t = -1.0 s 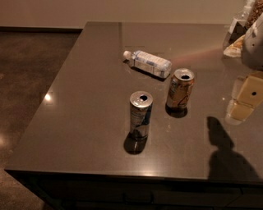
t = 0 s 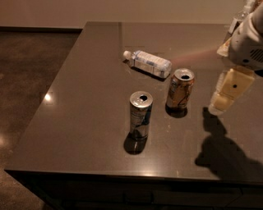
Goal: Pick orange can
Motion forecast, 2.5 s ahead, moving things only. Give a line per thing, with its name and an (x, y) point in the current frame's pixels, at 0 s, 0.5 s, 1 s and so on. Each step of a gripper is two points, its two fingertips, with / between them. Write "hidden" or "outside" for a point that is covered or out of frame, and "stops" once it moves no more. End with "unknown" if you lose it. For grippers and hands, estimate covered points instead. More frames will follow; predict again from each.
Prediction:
orange can: (180, 90) (180, 90) (180, 90) (180, 90) (180, 90) (173, 78)
robot gripper: (214, 111)/(218, 52) (197, 110)/(205, 57) (183, 108)/(193, 60) (175, 103)/(183, 65) (171, 91)/(173, 73) (164, 78)/(167, 59)

